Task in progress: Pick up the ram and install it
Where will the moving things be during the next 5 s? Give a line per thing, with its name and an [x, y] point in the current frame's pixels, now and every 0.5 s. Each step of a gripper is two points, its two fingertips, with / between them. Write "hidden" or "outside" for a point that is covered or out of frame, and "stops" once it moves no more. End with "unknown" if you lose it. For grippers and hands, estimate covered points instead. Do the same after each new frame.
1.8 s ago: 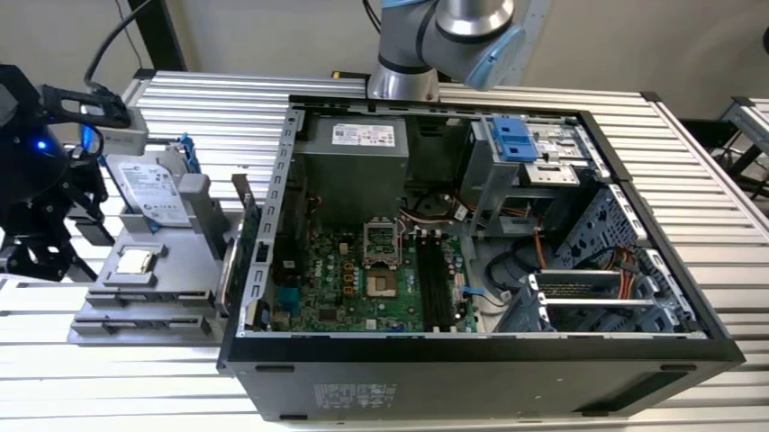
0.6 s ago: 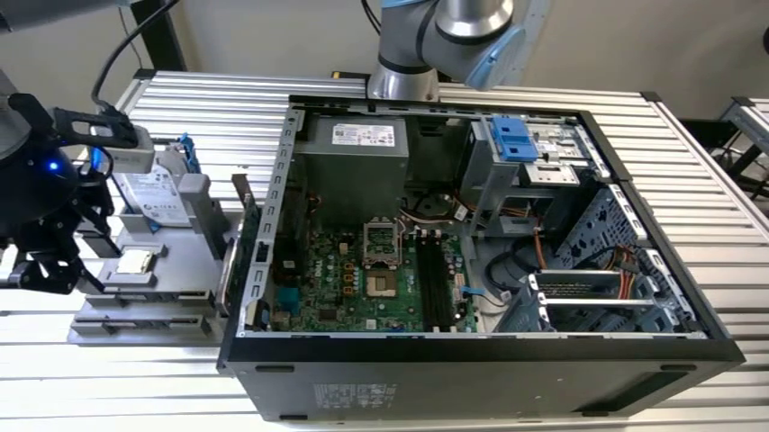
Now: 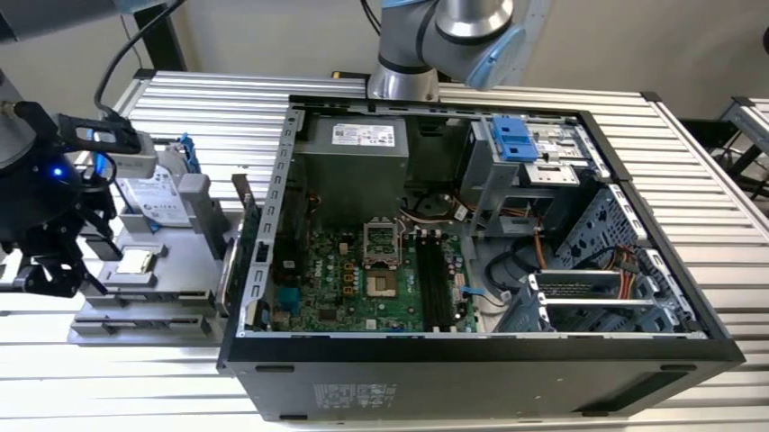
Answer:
gripper: [115, 236]/[81, 309] [118, 241]/[84, 314] [119, 243]/[86, 316] [120, 244]/[87, 316] [121, 246]/[89, 318] [122, 247]/[90, 319] [123, 249]/[91, 320] stops

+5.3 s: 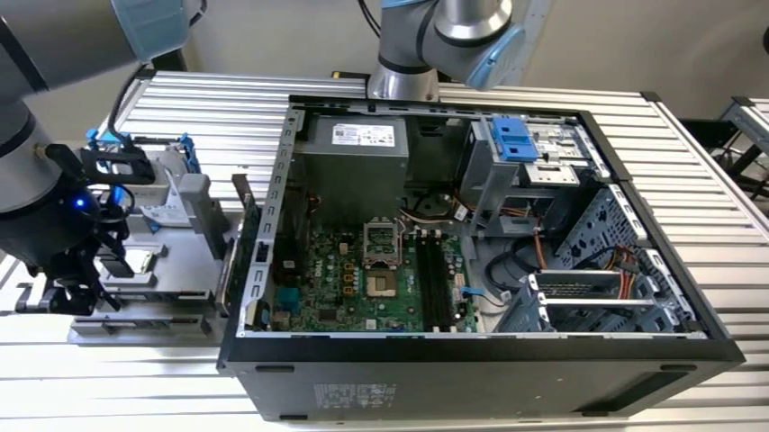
gripper: [128, 255]/[97, 326] [131, 259]/[101, 329] [132, 262]/[103, 331] [132, 262]/[103, 332] [133, 264]/[105, 333] [135, 266]/[107, 335] [135, 272]/[106, 343] [135, 279]/[107, 349] [138, 282]/[110, 352] stops

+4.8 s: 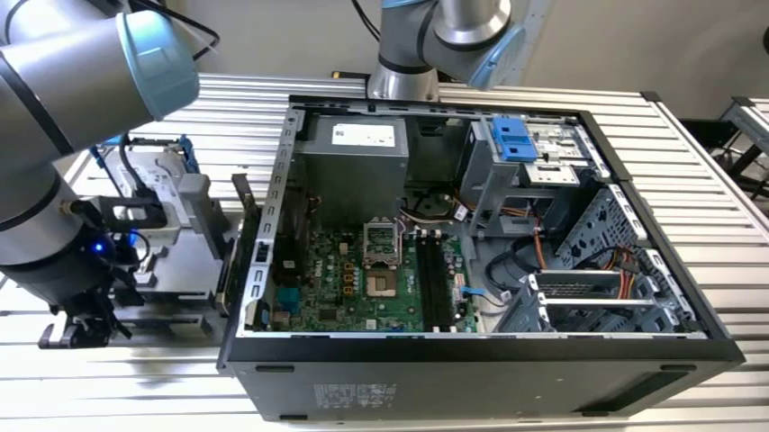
gripper: [138, 284]/[110, 354] [138, 286]/[110, 356] [138, 286]/[111, 356] [138, 286]/[111, 356] [135, 299]/[117, 345] [130, 324]/[130, 324] stops

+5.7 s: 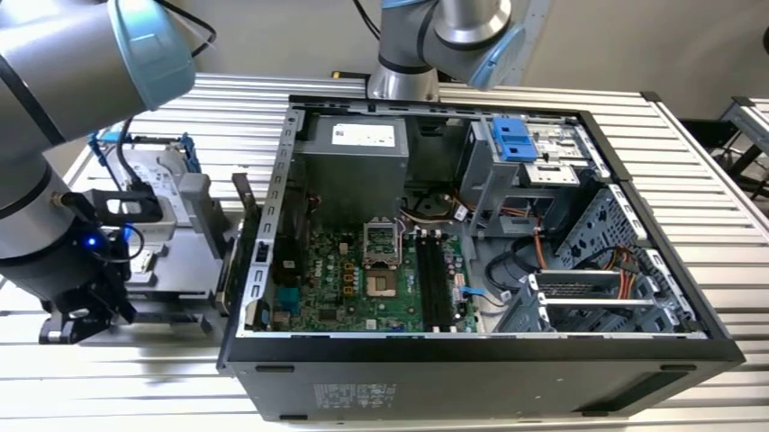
RAM stick: [135, 318] [132, 316] [130, 313] [127, 311] [125, 309] [124, 306] [122, 304] [119, 302] [117, 300] stops
gripper: [125, 319]/[125, 319] [123, 317]/[123, 317] [120, 314]/[120, 314] [118, 312]/[118, 312] [117, 310]/[117, 310] [114, 308]/[114, 308] [112, 305]/[112, 305] [109, 302]/[109, 302] [107, 300]/[107, 300] stops

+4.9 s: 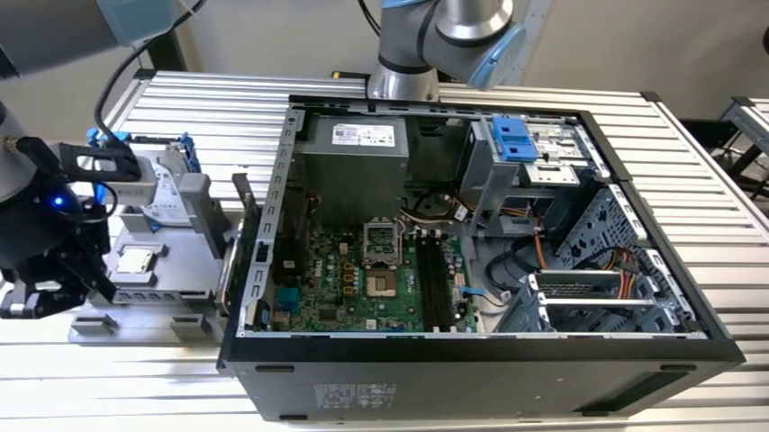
RAM stick: [114, 296] [112, 294] [111, 292] [109, 289] [107, 287] [106, 284] [104, 281] [102, 278] [99, 275] [96, 272] [93, 268]
gripper: [105, 298]/[105, 298] [103, 296]/[103, 296] [101, 293]/[101, 293] [98, 290]/[98, 290] [96, 288]/[96, 288] [94, 286]/[94, 286] [91, 283]/[91, 283] [88, 280]/[88, 280] [85, 277]/[85, 277] [82, 274]/[82, 274] [79, 270]/[79, 270]

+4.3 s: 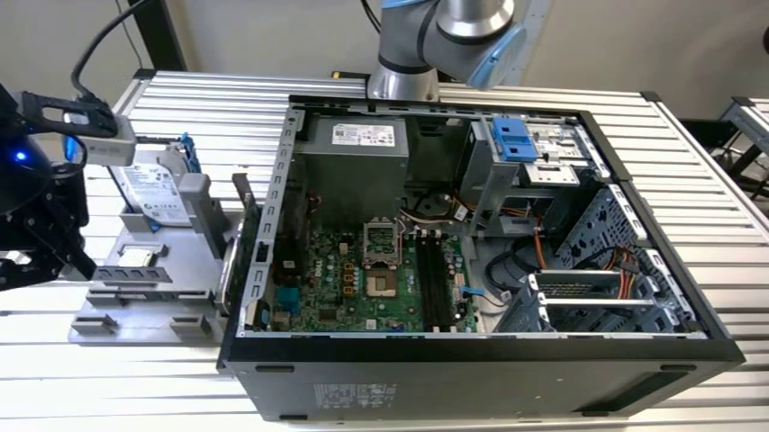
RAM stick: [97, 274] [94, 269] [91, 265] [88, 261] [84, 256] [81, 252] [78, 247] [75, 242] [73, 238] [72, 234] [71, 230]
gripper: [83, 275]/[83, 275] [80, 271]/[80, 271] [76, 267]/[76, 267] [72, 263]/[72, 263] [67, 258]/[67, 258] [63, 254]/[63, 254] [59, 249]/[59, 249] [55, 245]/[55, 245] [51, 239]/[51, 239] [49, 232]/[49, 232] [49, 228]/[49, 228]

